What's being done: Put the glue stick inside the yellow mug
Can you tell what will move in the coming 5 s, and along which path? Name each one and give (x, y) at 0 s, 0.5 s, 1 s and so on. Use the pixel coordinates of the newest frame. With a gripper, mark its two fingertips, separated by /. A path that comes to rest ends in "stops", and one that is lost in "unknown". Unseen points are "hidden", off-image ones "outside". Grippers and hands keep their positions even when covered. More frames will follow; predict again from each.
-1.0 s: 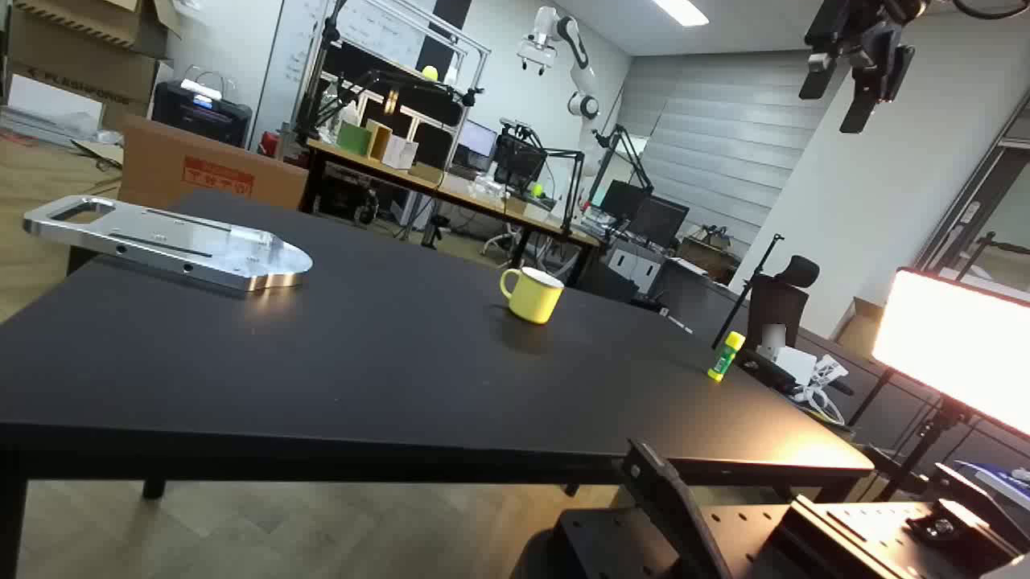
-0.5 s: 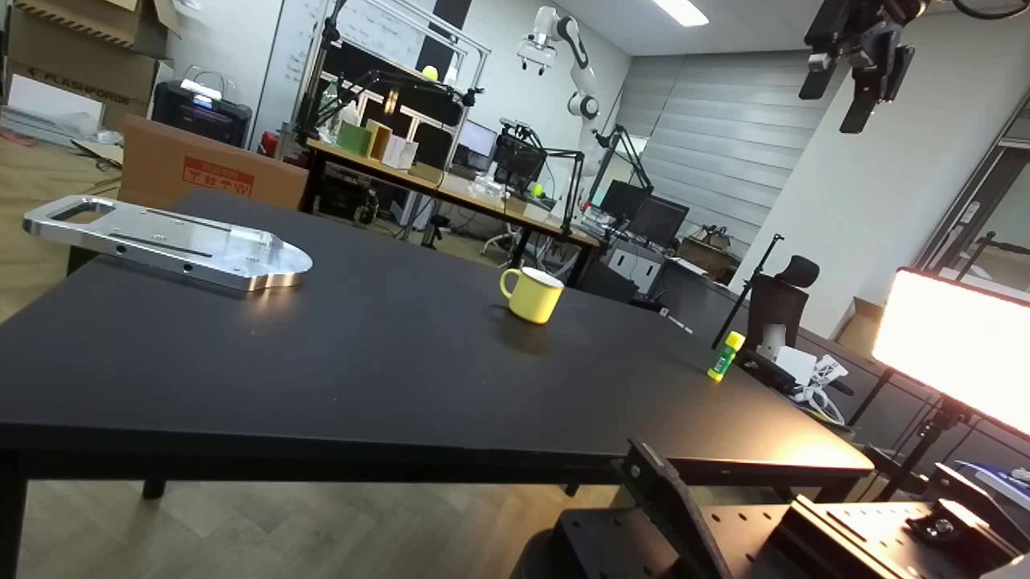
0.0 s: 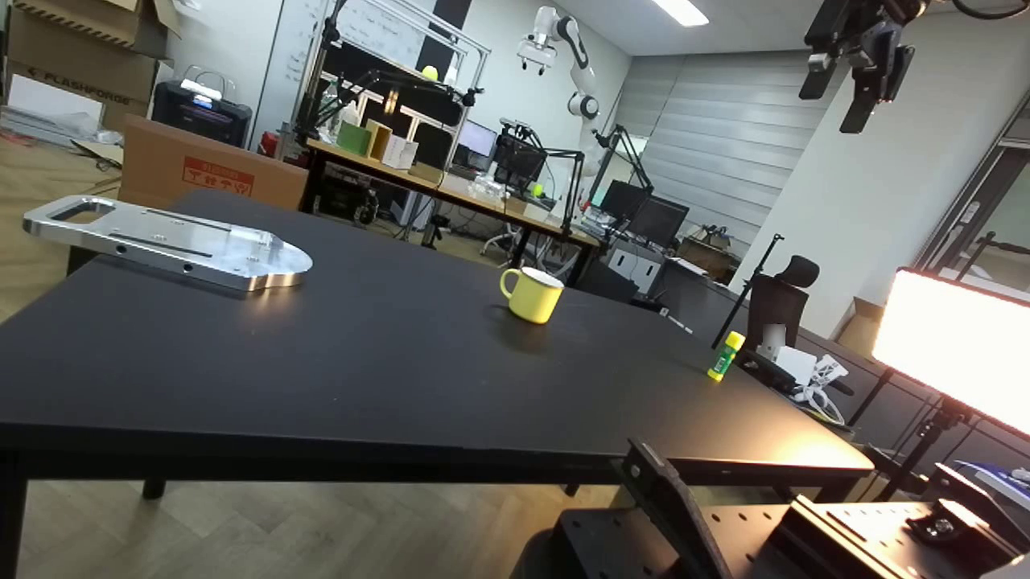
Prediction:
gripper: (846, 130)/(810, 99) (850, 153)/(815, 123) (882, 206)/(841, 182) (881, 210)/(840, 187) (845, 215)/(805, 194) (786, 235)/(748, 219) (774, 270)/(738, 255) (768, 308)/(732, 292) (766, 341)/(729, 323) (764, 355)/(727, 338) (751, 357)/(733, 348)

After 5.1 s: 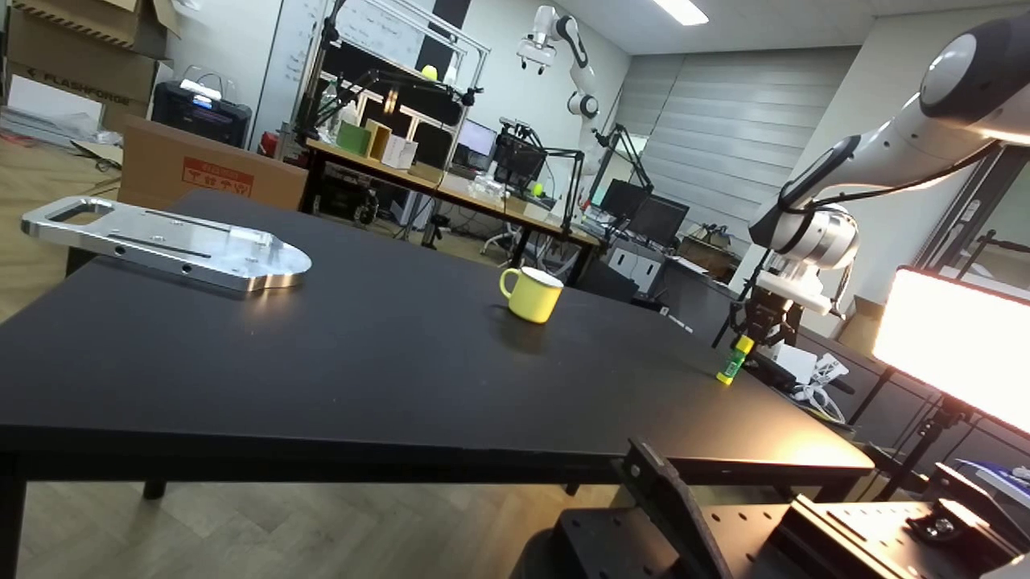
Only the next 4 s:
green and yellow glue stick: (736, 360) (708, 298) (658, 230) (598, 207) (585, 204) (588, 216) (578, 236) (560, 263) (554, 280)
gripper: (748, 355)/(734, 348) (722, 292)/(710, 285) (672, 224)/(660, 218) (605, 195)/(593, 187) (600, 198)/(588, 190) (602, 208)/(590, 201) (587, 227)/(576, 222) (567, 254)/(556, 250) (562, 275)/(550, 271)

